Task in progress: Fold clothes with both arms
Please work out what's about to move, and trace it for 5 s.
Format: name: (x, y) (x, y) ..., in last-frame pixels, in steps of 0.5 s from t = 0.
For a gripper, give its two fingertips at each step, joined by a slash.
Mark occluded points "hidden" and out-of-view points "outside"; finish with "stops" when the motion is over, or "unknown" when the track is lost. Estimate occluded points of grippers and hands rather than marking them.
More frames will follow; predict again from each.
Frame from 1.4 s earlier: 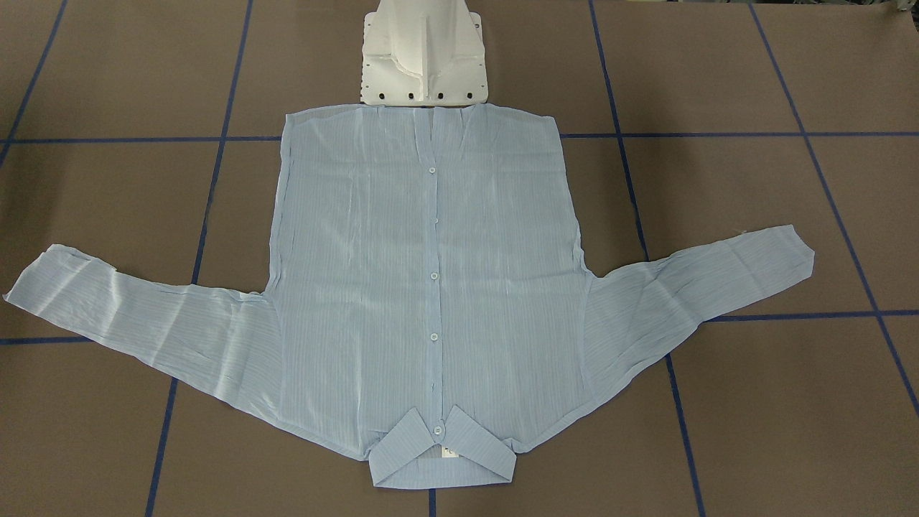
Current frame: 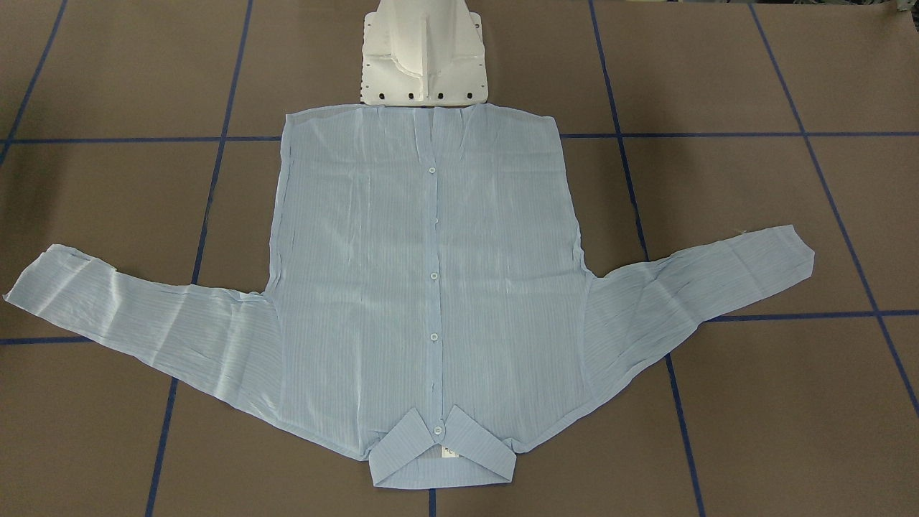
light blue button-up shirt: (421, 290) (421, 290) (421, 290) (421, 290) (421, 290) (421, 290) (421, 290) (422, 290) (433, 290) (444, 290) (455, 290)
robot's right gripper: outside outside outside (24, 295)/outside (29, 295)/outside (35, 294)/outside (37, 297)/(9, 298) (32, 299)/(31, 299) (56, 294)/(55, 294) (179, 292)/(178, 292) (353, 334)/(352, 334)

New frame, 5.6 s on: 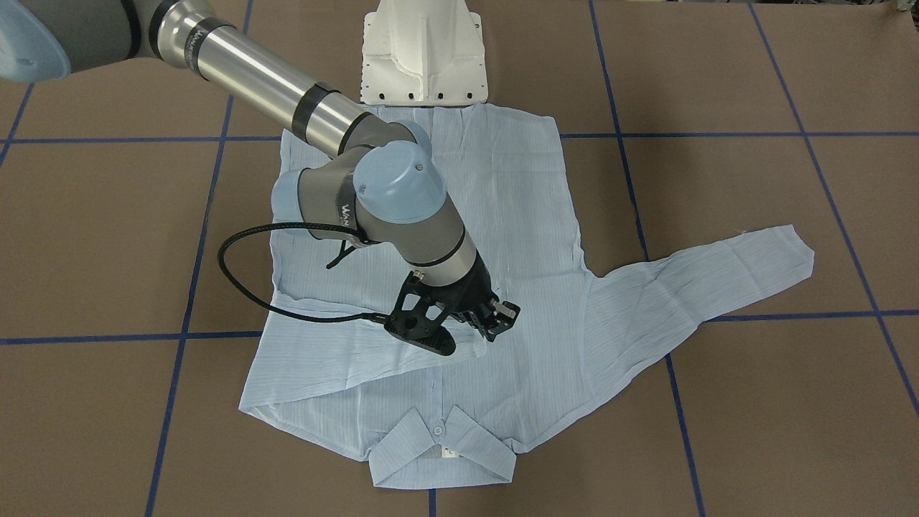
light blue button-up shirt: (464, 290) (464, 290) (464, 290) (464, 290) (464, 290) (464, 290) (463, 290) (460, 291) (454, 291) (444, 290) (435, 289)
robot's left gripper: outside outside outside/(866, 234) (870, 273)/(826, 267) (835, 269)/(797, 262) (819, 266)/(786, 260) (810, 265)/(791, 262) (784, 264)/(784, 264) (719, 262)/(719, 262) (564, 272)/(563, 272) (408, 295)/(406, 295)
robot's right gripper: (492, 337)/(491, 337) (535, 329)/(510, 322) (566, 321)/(513, 307) (557, 329)/(504, 313) (521, 329)/(472, 312) (377, 355)/(334, 331) (270, 357)/(231, 335) (204, 371)/(167, 346) (83, 357)/(42, 344) (19, 337)/outside (6, 330)/outside

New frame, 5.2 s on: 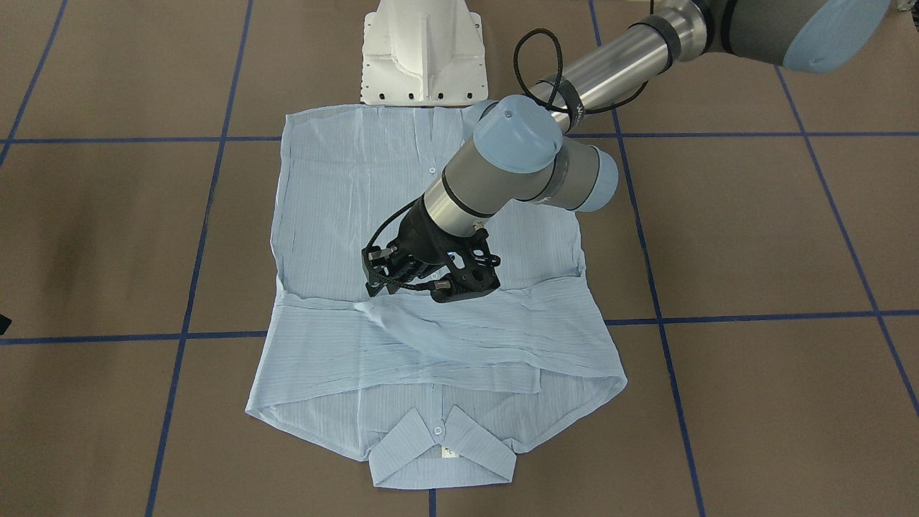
robot's left gripper: (382, 292)/(378, 292) (385, 263)/(334, 264) (439, 240)/(393, 239) (482, 255)/(440, 255) (500, 263)/(459, 262) (507, 264)/(467, 264) (507, 264)/(466, 264) (507, 263)/(467, 263) (509, 263)/(469, 264) (513, 222)/(474, 225) (541, 155)/(502, 157)
robot's right gripper: (5, 330)/outside (37, 328)/outside (185, 284)/(142, 274) (291, 188)/(251, 172) (324, 136)/(290, 119) (319, 129)/(286, 112) (311, 131)/(284, 117) (306, 135)/(283, 122) (291, 129)/(291, 129) stops

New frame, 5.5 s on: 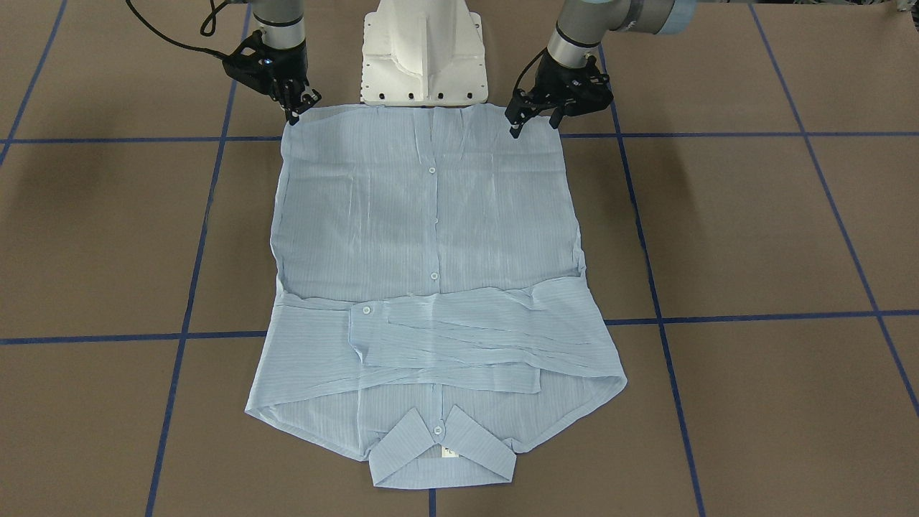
light blue button-up shirt: (431, 289) (431, 289) (431, 289) (431, 289) (431, 288) (431, 287) (431, 287) (432, 319) (434, 351) (435, 357) (435, 359)
robot's left gripper: (549, 130)/(513, 137) (560, 123)/(528, 133) (559, 120)/(529, 130) (556, 121)/(531, 131) (544, 126)/(542, 127) (533, 105)/(532, 105) (531, 120)/(531, 120) (570, 171)/(569, 171) (603, 258)/(603, 258) (618, 358)/(618, 358) (622, 404)/(622, 404)
robot's right gripper: (294, 124)/(293, 124) (293, 125)/(293, 125) (295, 125)/(295, 124) (295, 125)/(295, 124) (295, 124)/(295, 124) (293, 125)/(293, 125) (290, 142)/(289, 142) (269, 194)/(268, 194) (247, 275)/(247, 275) (261, 367)/(261, 367) (263, 399)/(263, 398)

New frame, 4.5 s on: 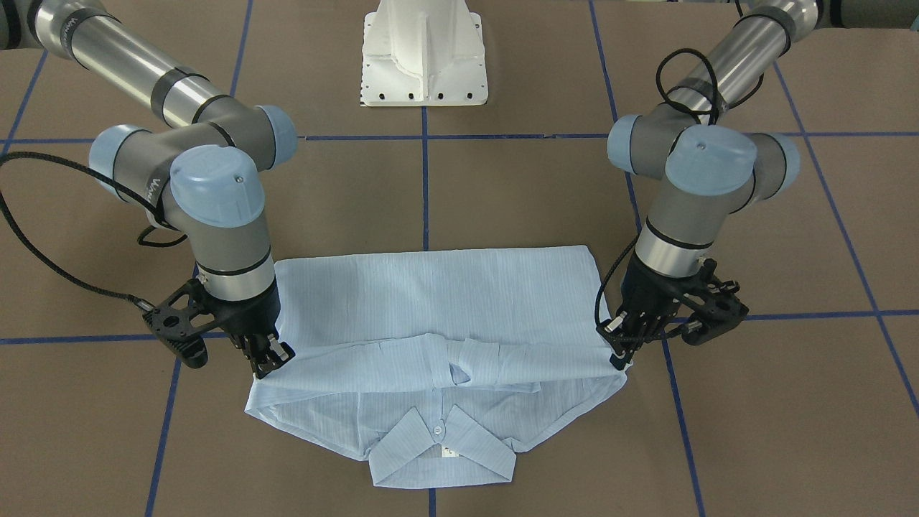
light blue button-up shirt: (435, 358) (435, 359) (435, 360) (435, 362) (435, 362) (435, 362) (435, 362) (435, 362) (430, 356) (412, 337) (381, 275)
robot's left gripper: (618, 362)/(618, 363) (622, 404)/(622, 405) (619, 409)/(619, 409) (618, 413)/(616, 414) (625, 408)/(610, 415) (635, 394)/(618, 400) (649, 393)/(633, 399) (660, 393)/(644, 398) (665, 393)/(649, 398) (666, 393)/(650, 399) (655, 382)/(639, 386)
robot's right gripper: (262, 371)/(262, 371) (262, 399)/(262, 399) (247, 407)/(247, 407) (253, 412)/(241, 403) (280, 395)/(248, 373) (292, 310)/(257, 286) (291, 282)/(260, 260) (299, 288)/(275, 270) (290, 285)/(283, 280) (275, 246)/(274, 245) (268, 149)/(267, 149)

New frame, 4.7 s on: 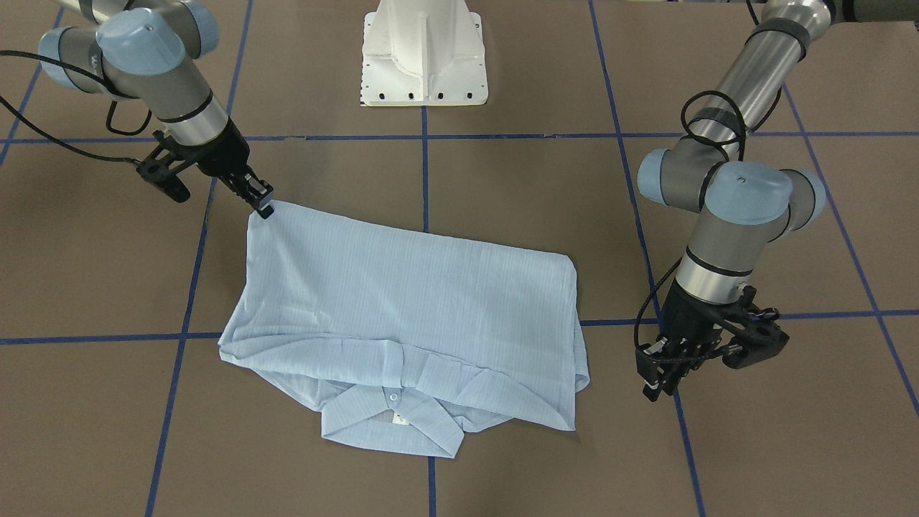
light blue button-up shirt: (406, 330) (368, 248) (354, 216) (355, 215) (356, 213) (360, 215) (365, 219) (374, 227) (398, 258) (423, 289) (438, 307)
robot's left gripper: (665, 392)/(649, 398) (644, 369)/(627, 372) (588, 285)/(571, 288) (539, 222)/(514, 228) (513, 207)/(485, 216) (501, 209)/(477, 217) (498, 222)/(485, 226) (515, 260)/(515, 260) (531, 366)/(531, 366) (546, 418)/(526, 425) (599, 370)/(566, 374)
robot's right gripper: (268, 217)/(268, 217) (275, 111)/(275, 111) (304, 38)/(293, 33) (304, 98)/(271, 77) (273, 175)/(242, 151) (268, 187)/(237, 164) (267, 189)/(236, 165) (268, 190)/(237, 166) (273, 193)/(242, 170) (297, 196)/(265, 176) (375, 185)/(334, 172)

